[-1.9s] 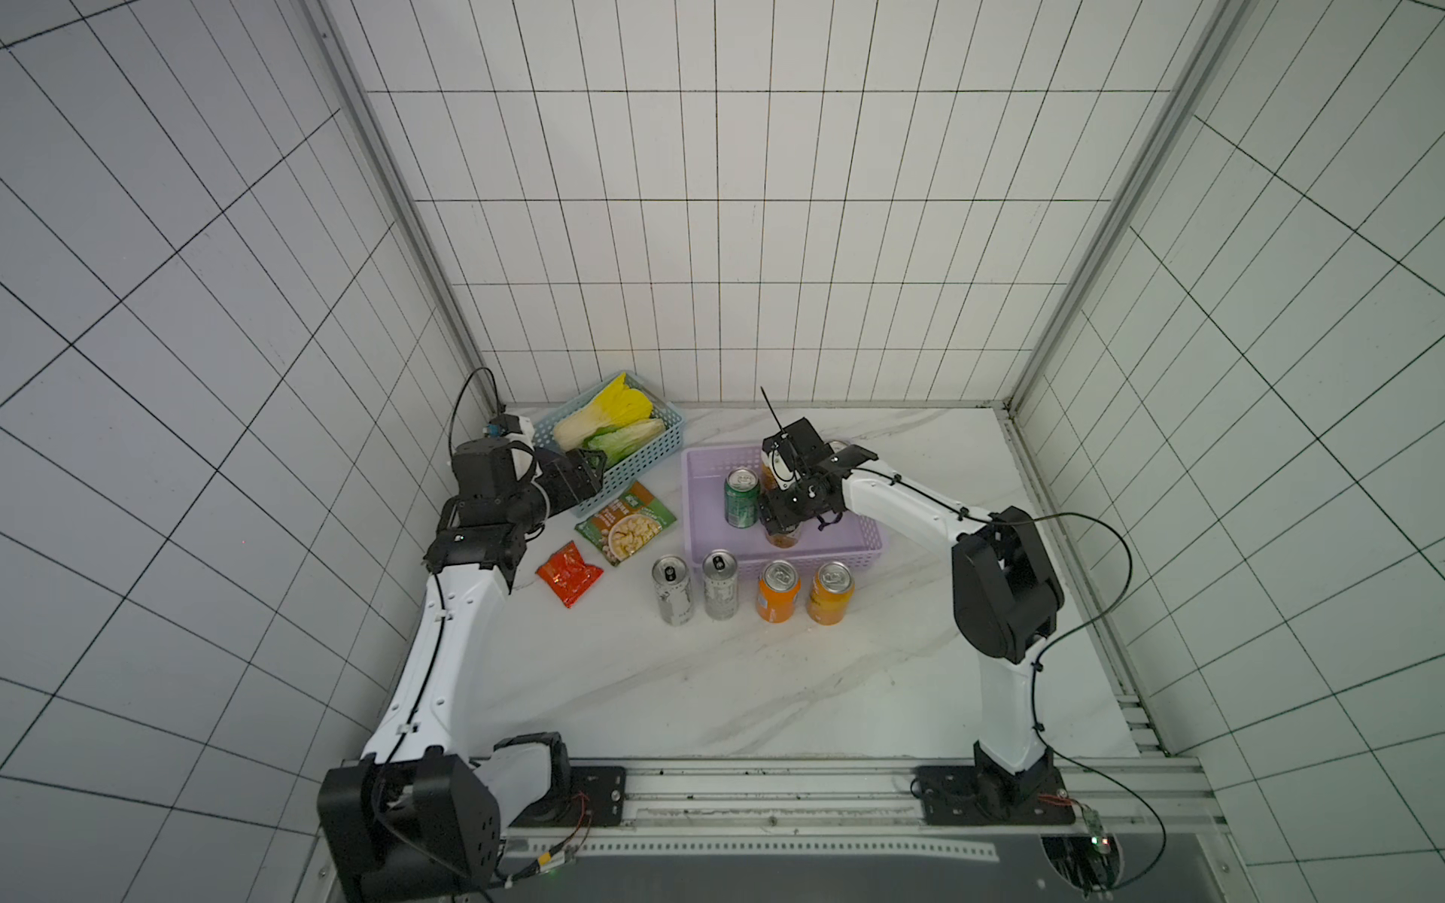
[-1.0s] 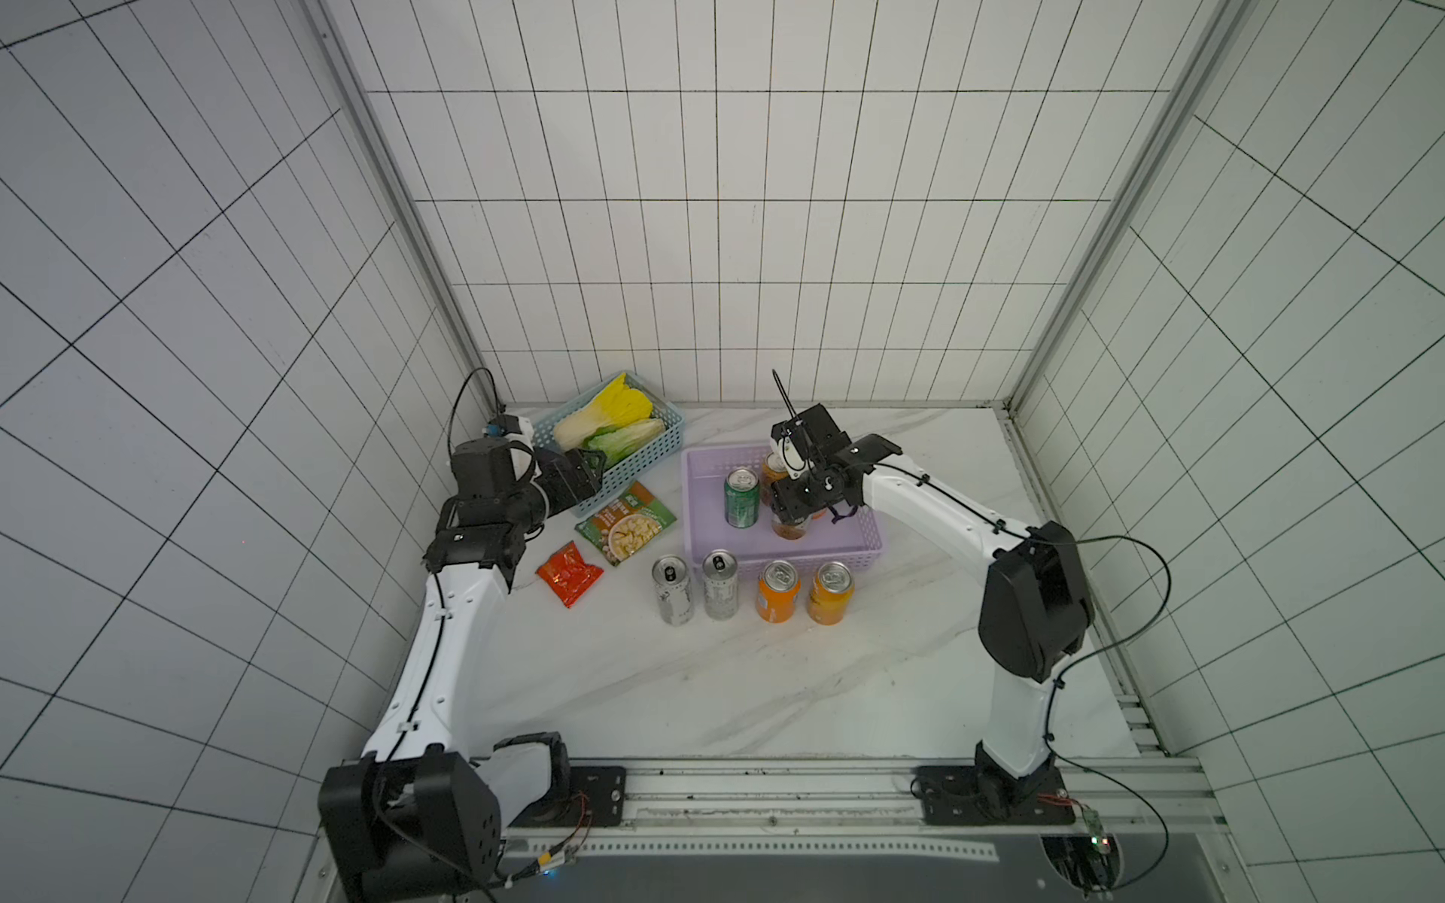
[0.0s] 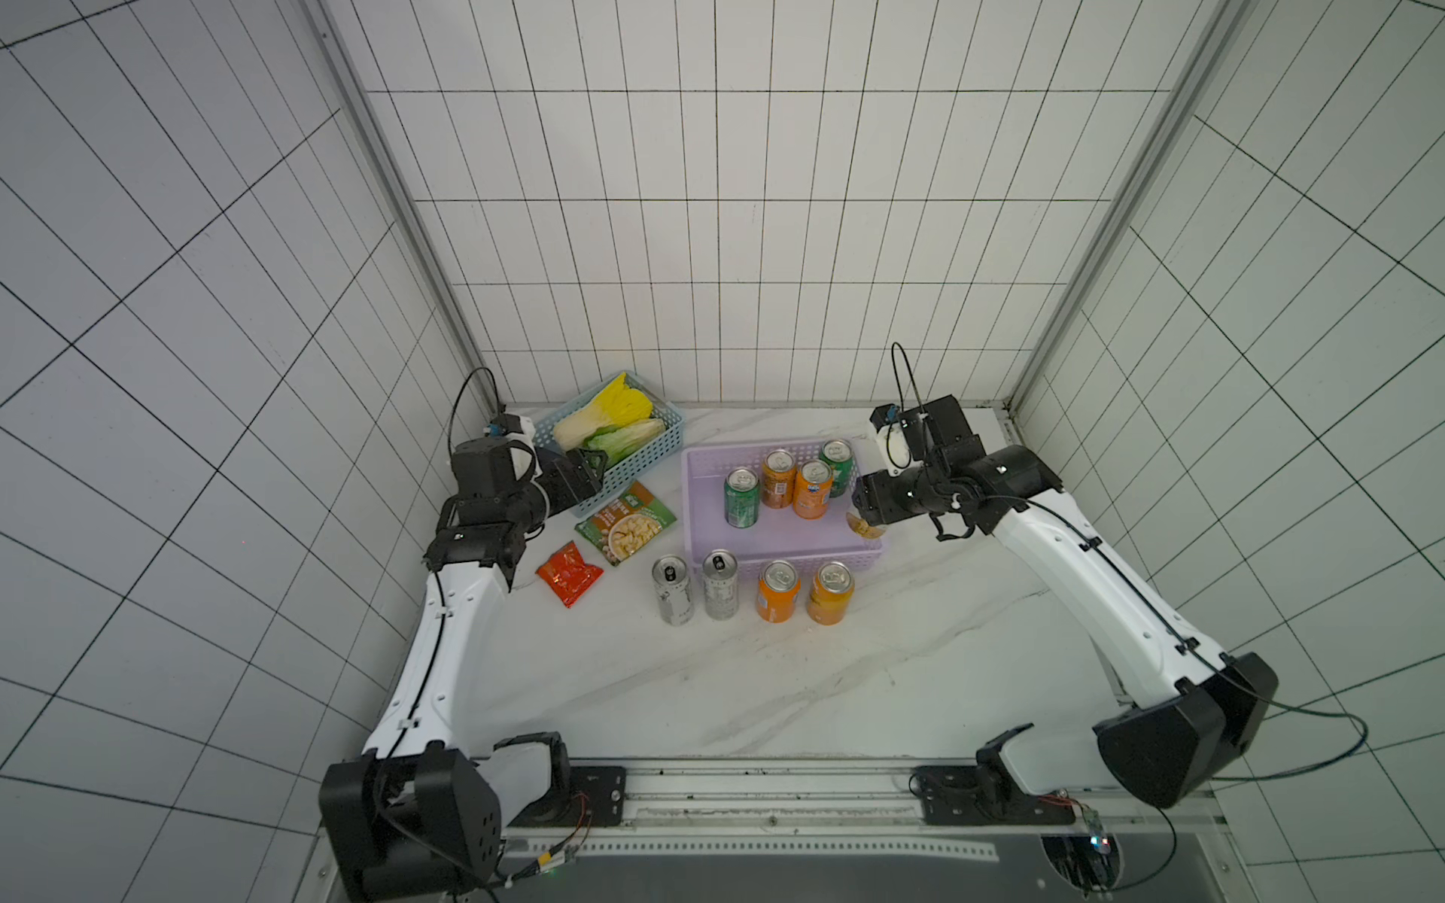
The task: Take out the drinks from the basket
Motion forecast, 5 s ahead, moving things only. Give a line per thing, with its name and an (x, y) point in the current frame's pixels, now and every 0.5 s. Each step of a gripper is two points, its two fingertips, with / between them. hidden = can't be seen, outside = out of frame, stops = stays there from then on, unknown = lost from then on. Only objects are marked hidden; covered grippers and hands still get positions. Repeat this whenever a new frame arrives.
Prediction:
green and gold can: (869, 510) (879, 537) (889, 564) (890, 582) stops
robot's left gripper: (557, 481)/(601, 458) (557, 481)/(601, 458) (556, 480)/(601, 458) (556, 480)/(601, 458) (556, 480)/(600, 458) (556, 481)/(600, 458) (556, 481)/(600, 458) (556, 481)/(600, 458) (557, 482)/(601, 459) (564, 488)/(606, 464) (660, 474)/(709, 469)
robot's right gripper: (857, 499)/(898, 488) (882, 544)/(923, 534) (880, 568)/(921, 561) (873, 574)/(914, 569) (868, 578)/(908, 574) (866, 581)/(907, 577) (862, 574)/(913, 570) (865, 554)/(924, 551) (911, 510)/(969, 518) (952, 498)/(1007, 515) (953, 496)/(1006, 514)

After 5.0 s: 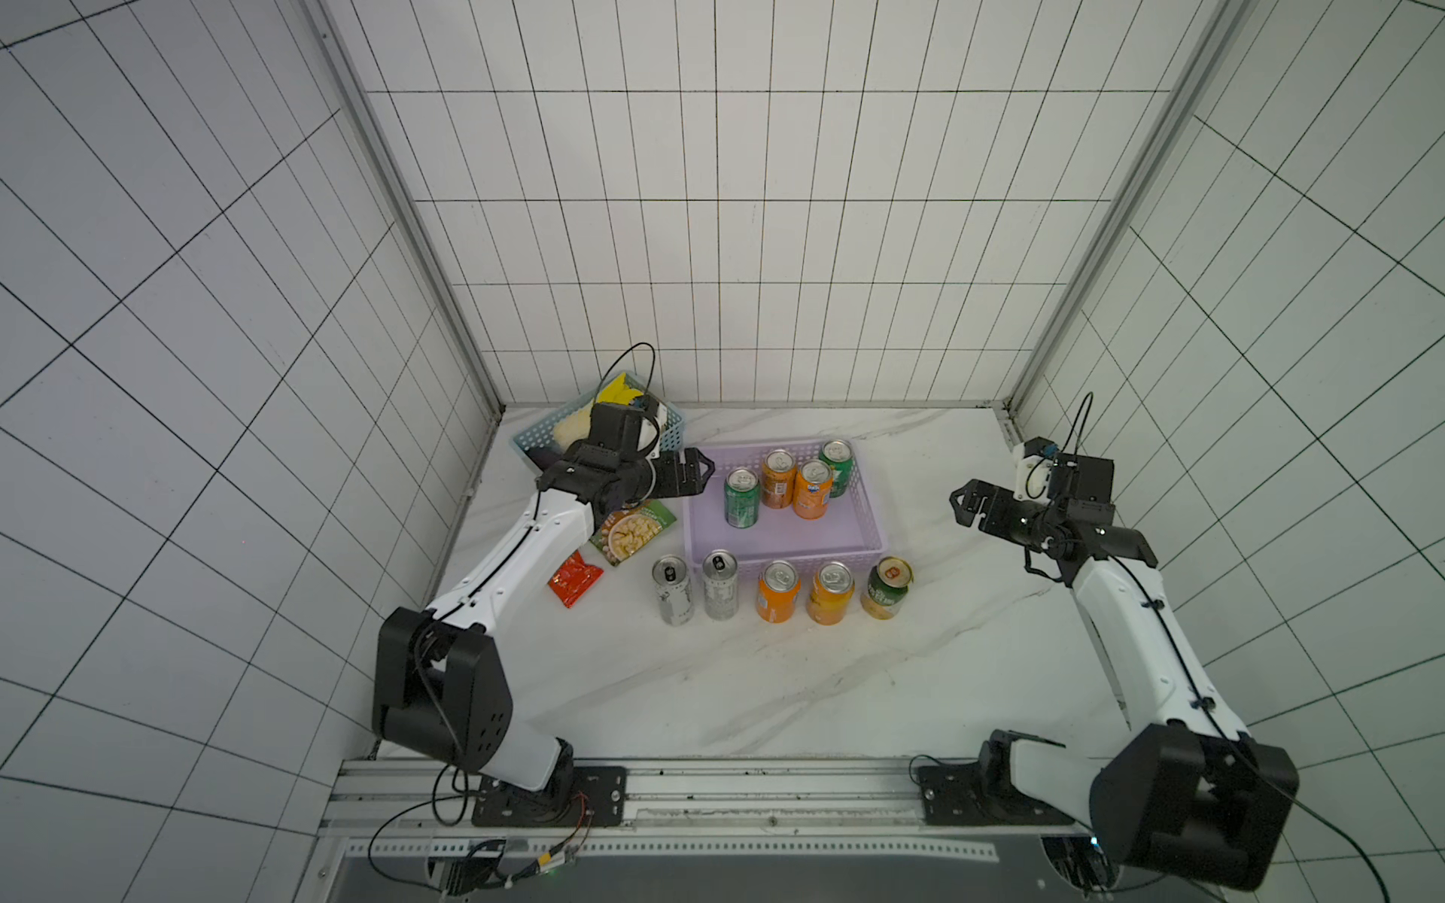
green soda can: (741, 497) (741, 497) (741, 497) (741, 497) (737, 504) hidden hidden hidden (718, 573) hidden hidden
robot's left gripper: (660, 474)/(709, 469) (716, 482)/(764, 494) (722, 483)/(764, 497) (728, 485)/(758, 496) (725, 490)/(755, 502) (722, 475)/(755, 489) (722, 484)/(758, 503) (711, 522)/(749, 544) (682, 577)/(720, 600) (673, 615)/(709, 636) (674, 635)/(710, 653)

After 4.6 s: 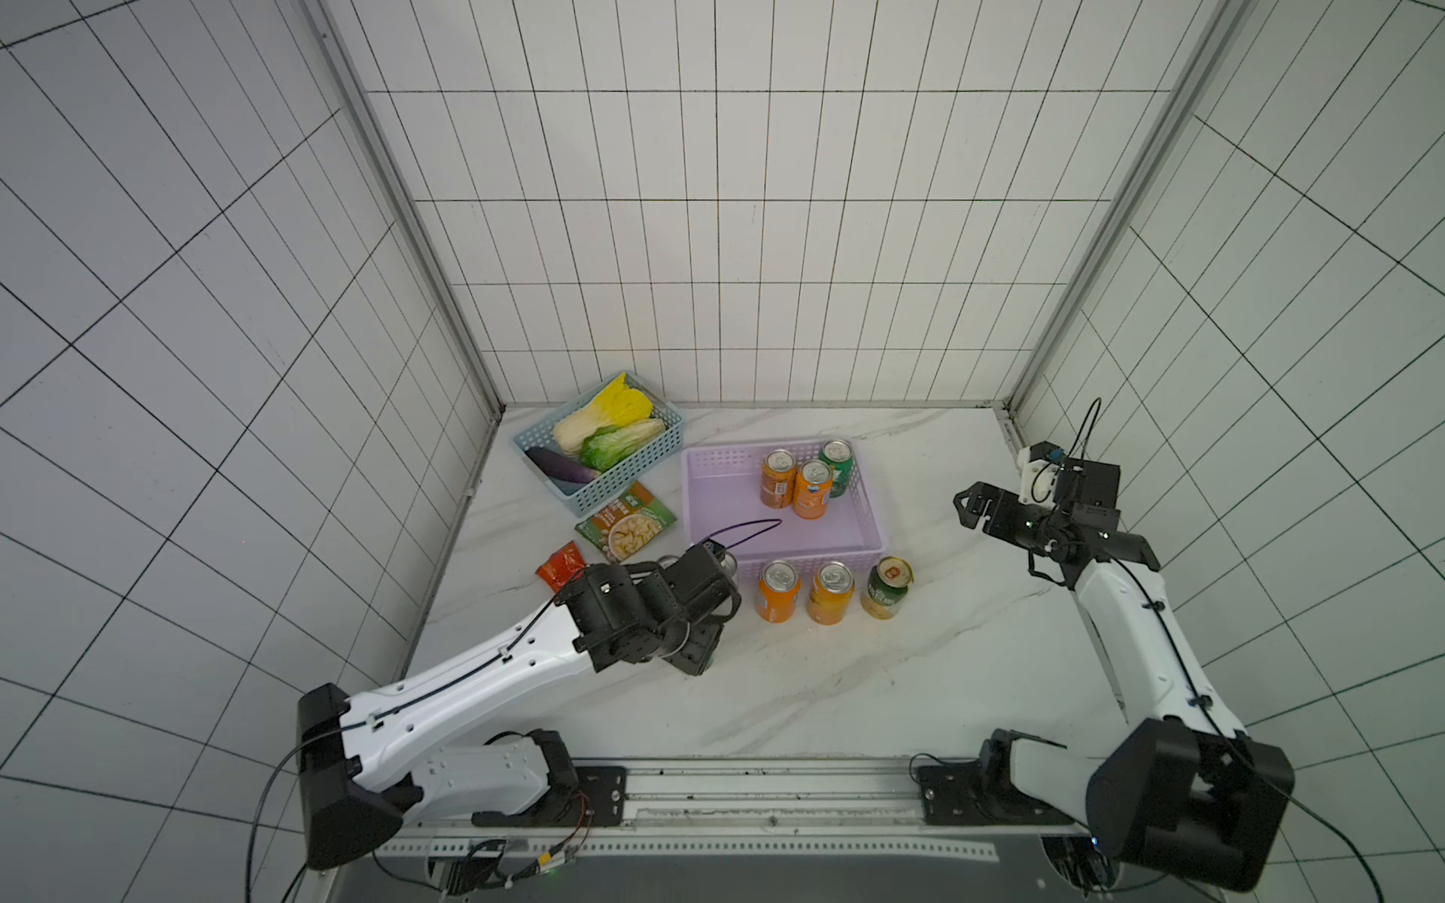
robot's left gripper: (672, 621)/(709, 642) (673, 638)/(709, 656) (677, 644)/(712, 660) (676, 641)/(715, 657) (673, 624)/(725, 647) (683, 542)/(742, 572) (713, 480)/(765, 508) (736, 464)/(782, 489) (753, 466)/(791, 488) (761, 466)/(797, 483) (767, 475)/(794, 488)

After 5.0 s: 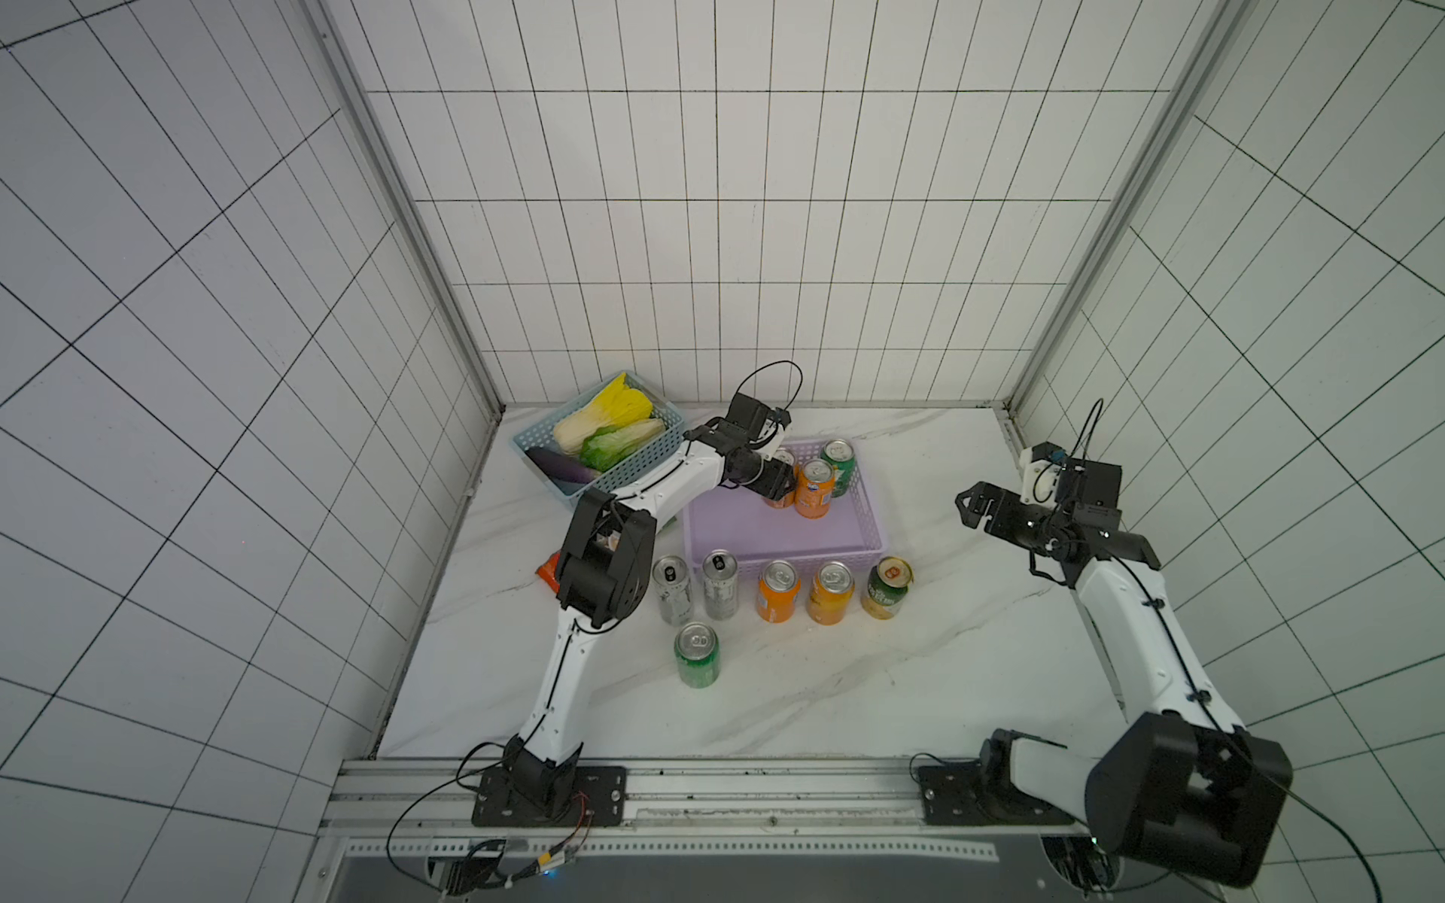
robot's left gripper: (767, 475)/(794, 487) (762, 478)/(788, 490) (767, 460)/(799, 474) (774, 452)/(806, 466) (774, 450)/(806, 463) (760, 446)/(795, 459) (767, 456)/(802, 474) (767, 459)/(799, 476) (770, 462)/(801, 479) (765, 470)/(792, 485) (760, 469)/(790, 489)

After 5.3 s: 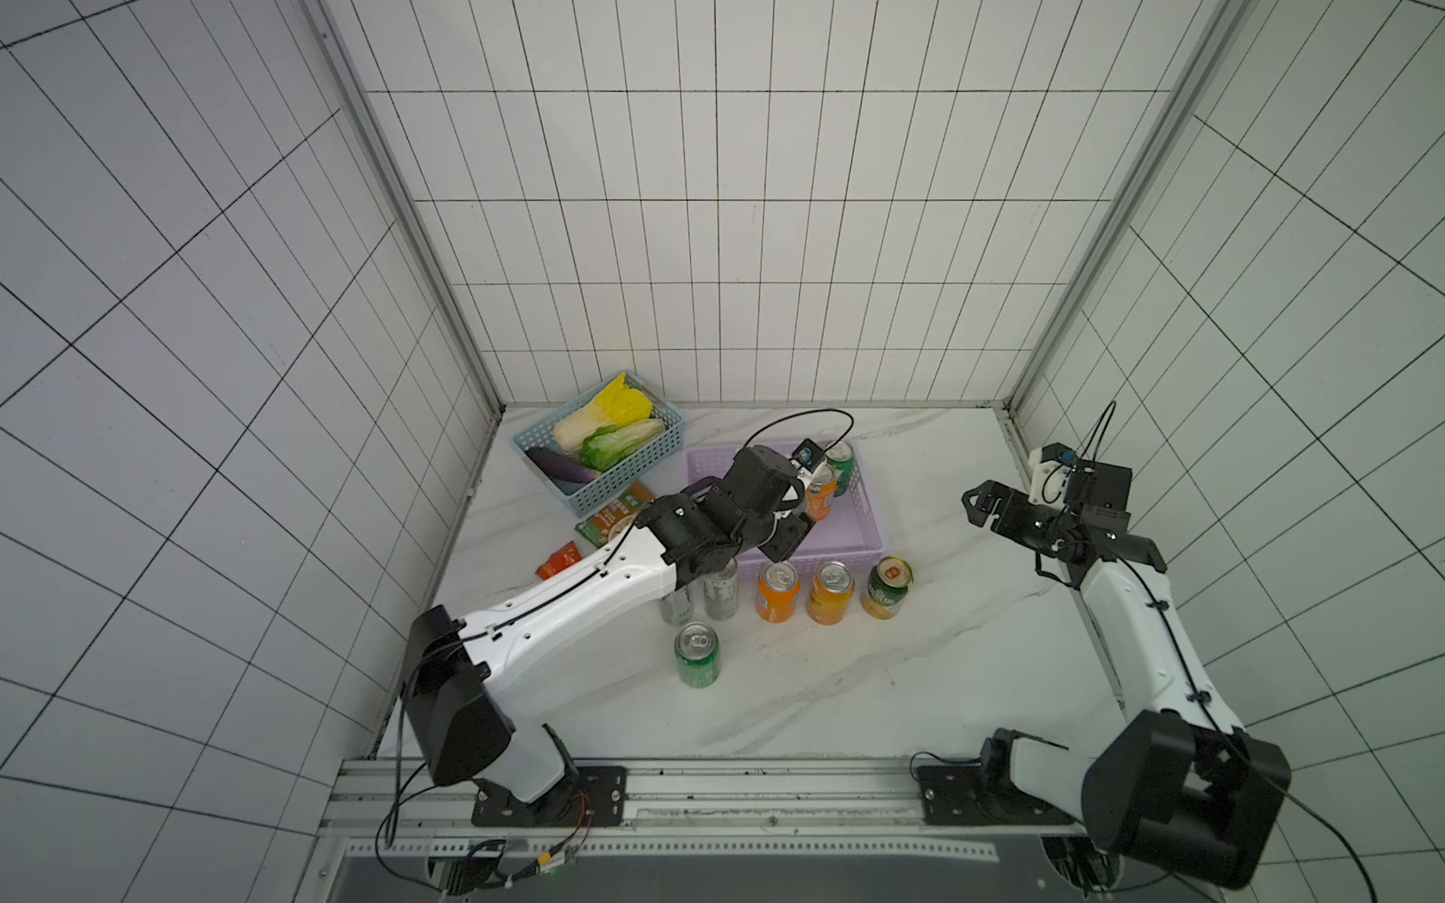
robot's left gripper: (776, 493)/(807, 521) (772, 557)/(803, 593) (770, 591)/(801, 624) (765, 619)/(796, 648) (767, 626)/(799, 652) (769, 630)/(804, 656) (769, 619)/(812, 649) (760, 582)/(813, 615) (695, 504)/(757, 528) (592, 477)/(656, 486) (565, 497)/(628, 499)
robot's right gripper: (965, 496)/(1016, 518) (965, 496)/(1016, 518) (965, 497)/(1015, 519) (965, 497)/(1015, 519) (965, 498)/(1014, 520) (964, 498)/(1014, 520) (965, 498)/(1015, 520) (965, 498)/(1015, 520) (965, 498)/(1015, 520) (959, 498)/(1008, 520) (896, 496)/(947, 506)

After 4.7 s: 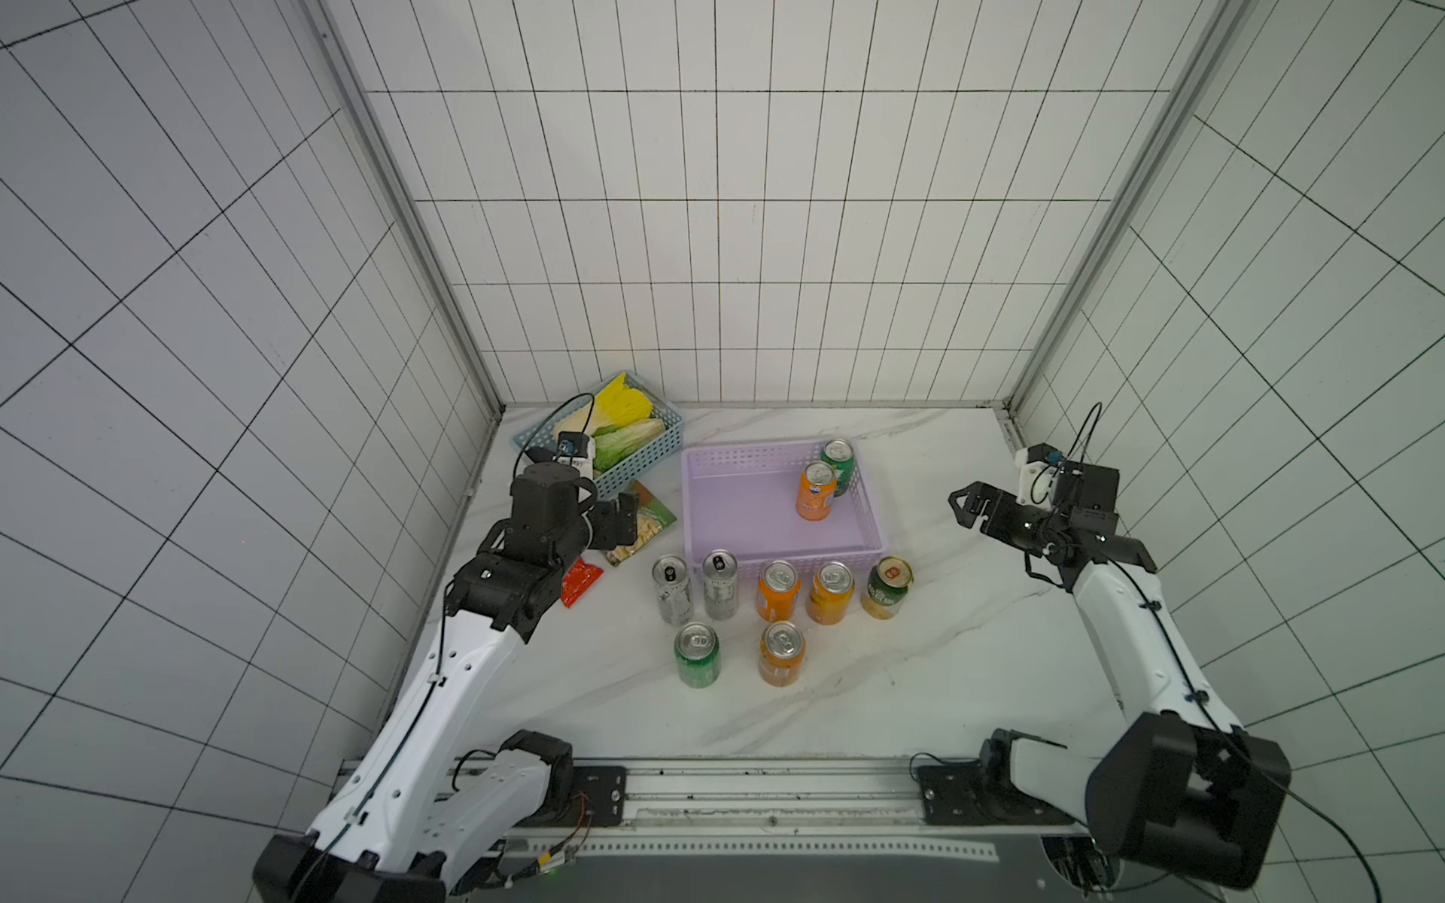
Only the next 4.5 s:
bright orange soda can: (815, 490) (815, 490) (815, 490) (815, 490) (814, 490) (811, 490) (803, 490) (805, 526) (823, 572) (843, 616)
robot's right gripper: (950, 497)/(998, 517) (859, 488)/(910, 492) (805, 484)/(855, 478) (794, 486)/(841, 478) (799, 488)/(834, 481) (796, 492)/(831, 482) (791, 480)/(828, 466) (790, 522)/(828, 498) (807, 574)/(845, 548) (827, 617)/(866, 592)

